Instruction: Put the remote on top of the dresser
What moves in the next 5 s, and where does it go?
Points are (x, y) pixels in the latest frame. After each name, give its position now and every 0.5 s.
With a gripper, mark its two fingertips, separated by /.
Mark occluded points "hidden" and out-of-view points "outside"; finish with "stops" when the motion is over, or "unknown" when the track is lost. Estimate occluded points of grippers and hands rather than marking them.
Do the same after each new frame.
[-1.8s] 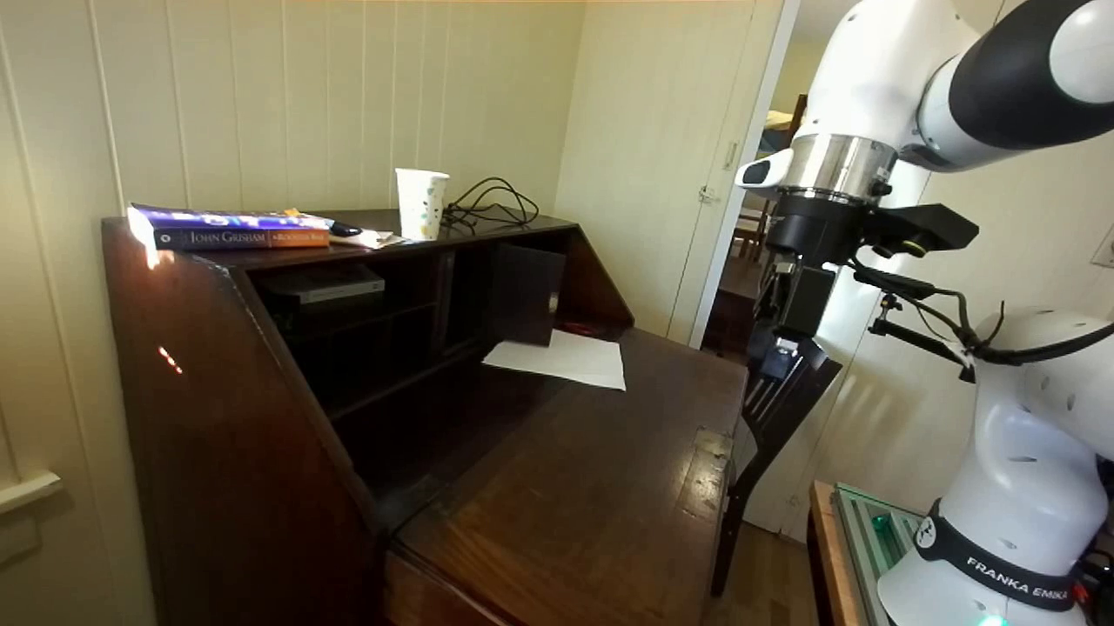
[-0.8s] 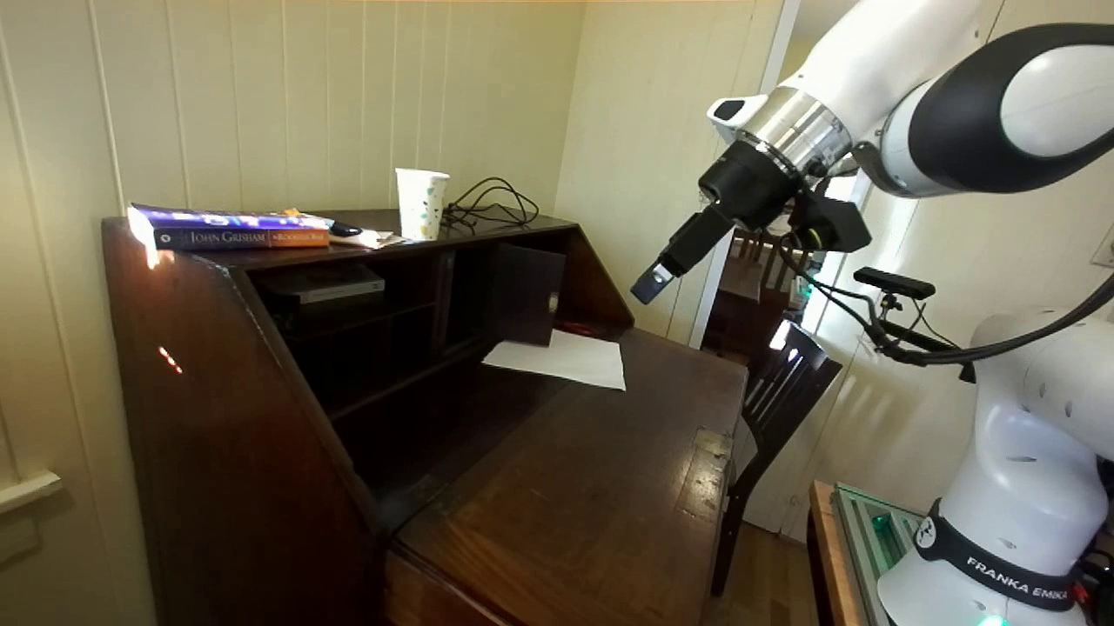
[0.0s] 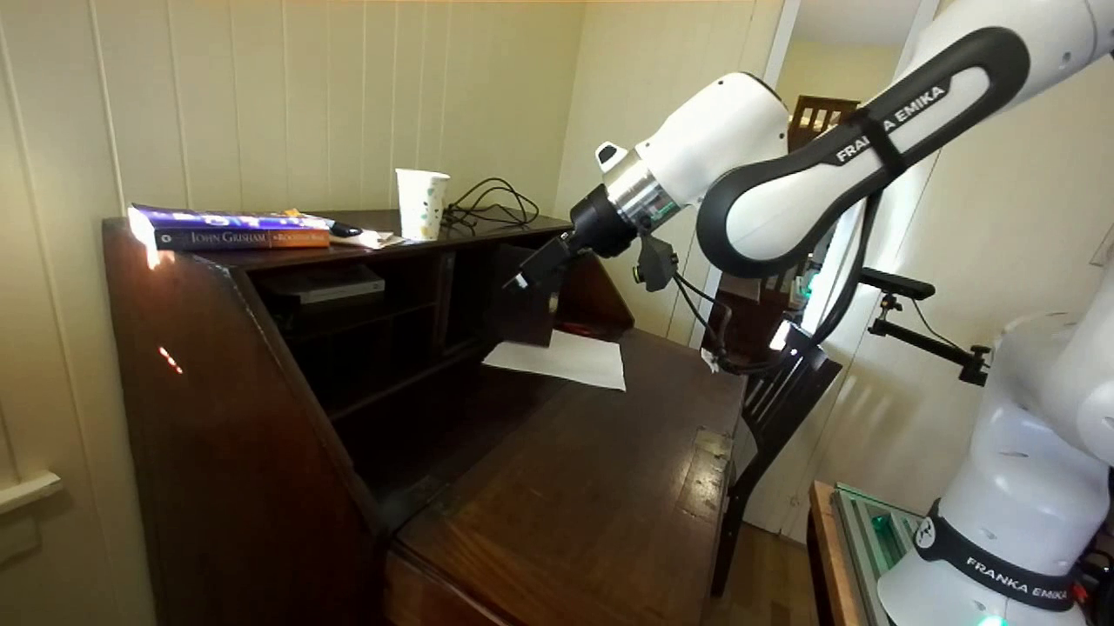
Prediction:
gripper: (535, 282)/(508, 293) (526, 281)/(499, 292) (518, 270)/(491, 283) (496, 229)/(468, 238) (494, 246)/(463, 258) (497, 300)/(462, 317) (490, 298)/(453, 312) (451, 303)/(407, 316) (391, 320)/(342, 337) (370, 321)/(318, 339) (351, 320)/(296, 338)

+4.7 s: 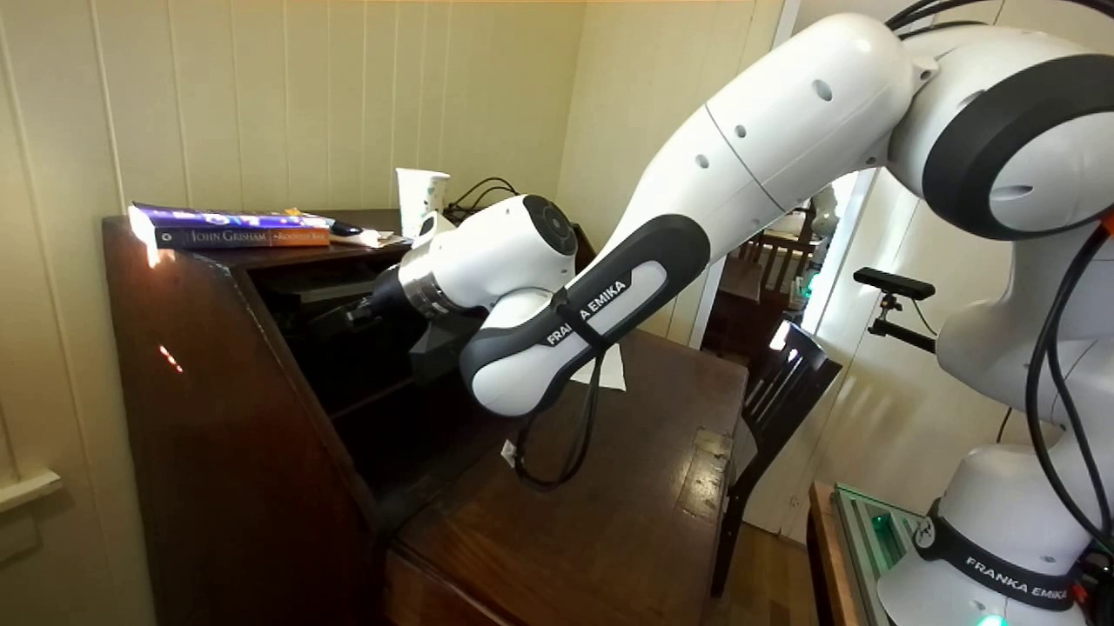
gripper: (364, 320)/(312, 338) (342, 318)/(286, 336) (341, 326)/(285, 344) (339, 318)/(281, 334) (410, 290)/(357, 302) (385, 314)/(326, 326) (383, 303)/(322, 311) (390, 323)/(332, 328) (396, 316)/(338, 318) (375, 315)/(315, 317) (362, 318)/(300, 318)

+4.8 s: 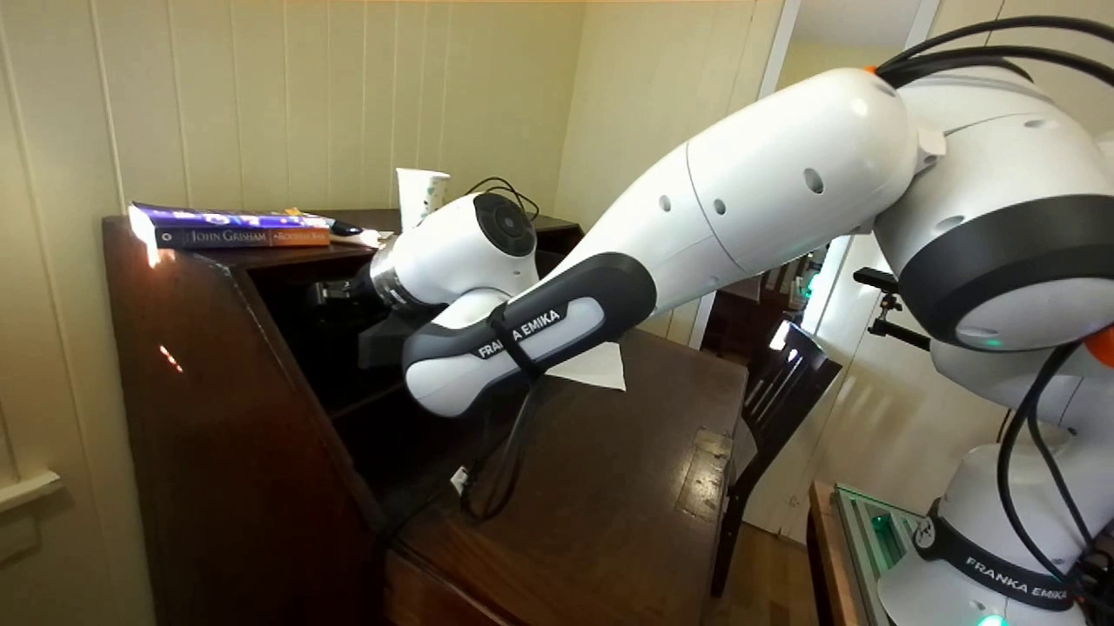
black remote control: (287, 304) (287, 304) (287, 304) (319, 312) (396, 311) (435, 290) (420, 248) (372, 215) (325, 183) (281, 175) (234, 183)
gripper: (366, 315)/(305, 316) (350, 325)/(288, 325) (340, 327)/(299, 327) (360, 337)/(320, 340) (442, 337)/(405, 341) (480, 321)/(445, 322) (473, 265)/(442, 263) (431, 180)/(398, 173) (388, 147)/(352, 137) (336, 197)/(298, 193) (286, 196)/(244, 194)

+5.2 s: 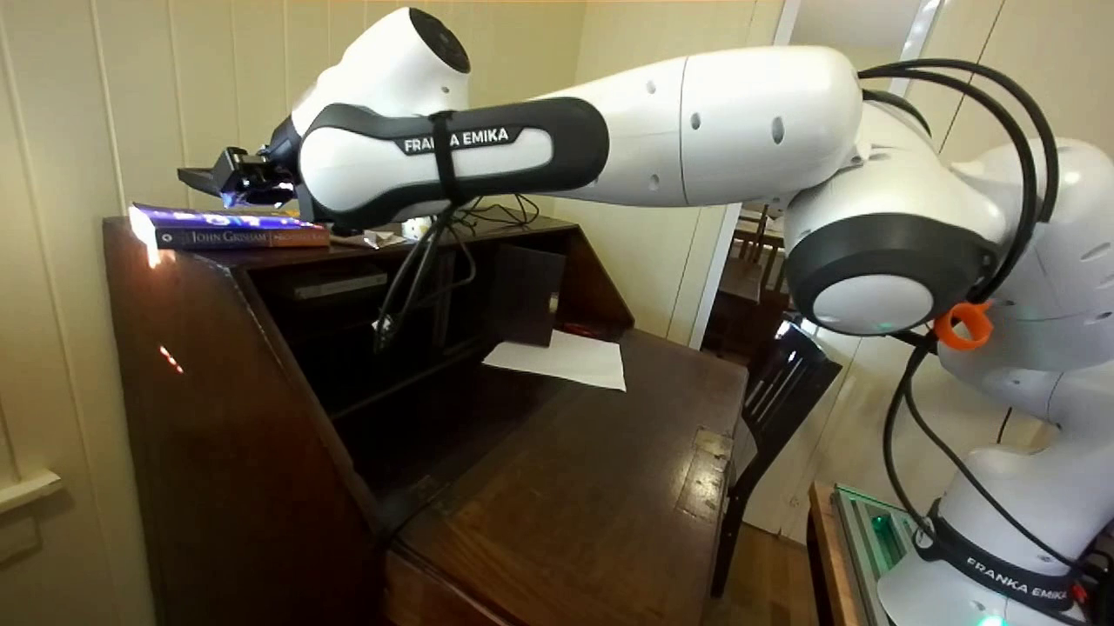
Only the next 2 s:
black remote control: (212, 183) (225, 186) (220, 186) (230, 200) (230, 202)
gripper: (272, 199)/(228, 197) (282, 202)/(240, 201) (274, 202)/(231, 201) (278, 196)/(212, 194) (272, 181)/(199, 177)

